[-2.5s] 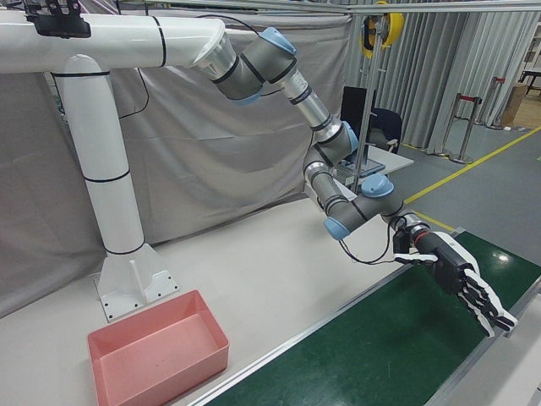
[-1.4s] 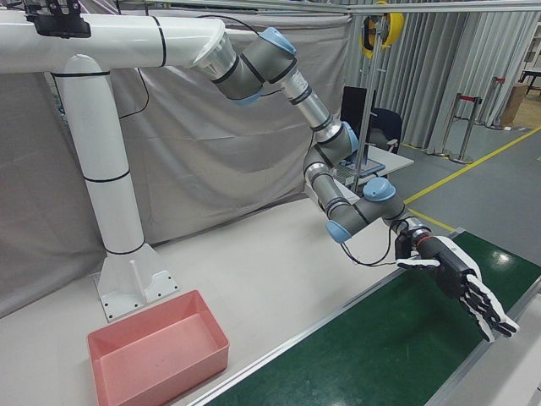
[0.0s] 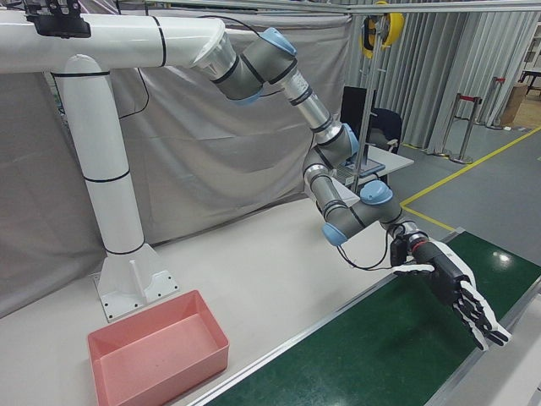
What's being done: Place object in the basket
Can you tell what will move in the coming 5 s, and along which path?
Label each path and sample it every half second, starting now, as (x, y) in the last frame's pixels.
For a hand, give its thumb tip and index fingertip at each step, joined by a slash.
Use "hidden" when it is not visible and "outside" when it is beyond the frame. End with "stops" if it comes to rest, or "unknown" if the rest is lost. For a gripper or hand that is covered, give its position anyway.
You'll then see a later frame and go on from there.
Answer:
yellow-capped drink bottle: hidden hidden hidden hidden hidden (212, 404) (223, 404) (242, 404) (260, 403) (276, 392) (291, 381)
five-fingered robot hand: (392, 270)/(509, 339) (392, 270)/(509, 339) (392, 270)/(509, 339) (392, 270)/(509, 339) (392, 269)/(508, 338) (392, 269)/(508, 336) (381, 273)/(497, 346) (362, 279)/(479, 363) (343, 285)/(460, 381) (350, 287)/(476, 380) (343, 292)/(465, 388)

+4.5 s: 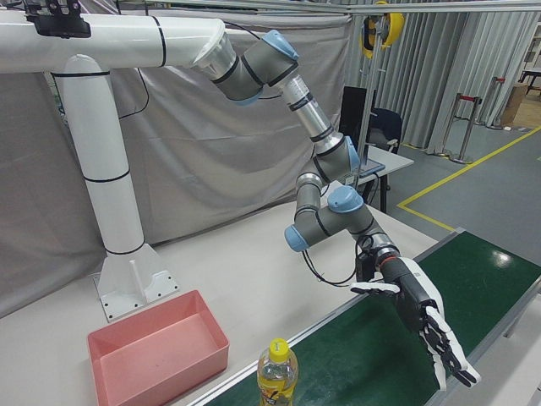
yellow-capped drink bottle: (277, 391) (292, 380) (306, 368) (319, 358) (331, 349) (339, 340) (339, 332) (340, 323) (296, 312) (227, 300) (208, 298)
five-fingered robot hand: (351, 287)/(478, 380) (343, 292)/(464, 389) (335, 298)/(451, 398) (330, 307)/(442, 404) (322, 309)/(425, 404) (316, 309)/(404, 398) (316, 309)/(375, 373) (316, 308)/(345, 349) (278, 295)/(287, 333) (217, 275)/(214, 322) (201, 272)/(187, 323)

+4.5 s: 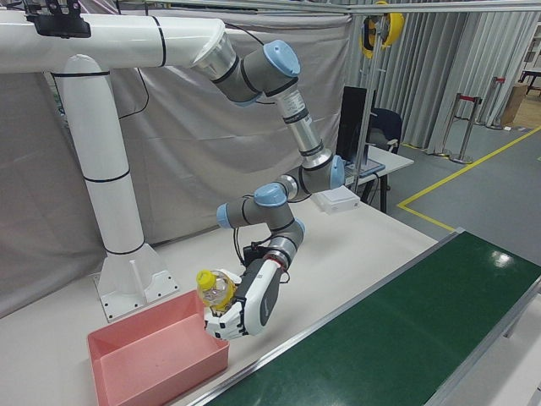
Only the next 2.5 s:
yellow-capped drink bottle: (221, 299) (206, 298) (192, 297) (179, 296) (185, 310) (192, 324)
five-fingered robot hand: (212, 273)/(207, 321) (200, 272)/(186, 323) (188, 271)/(164, 324) (176, 271)/(144, 326) (167, 267)/(143, 324) (158, 264)/(142, 322)

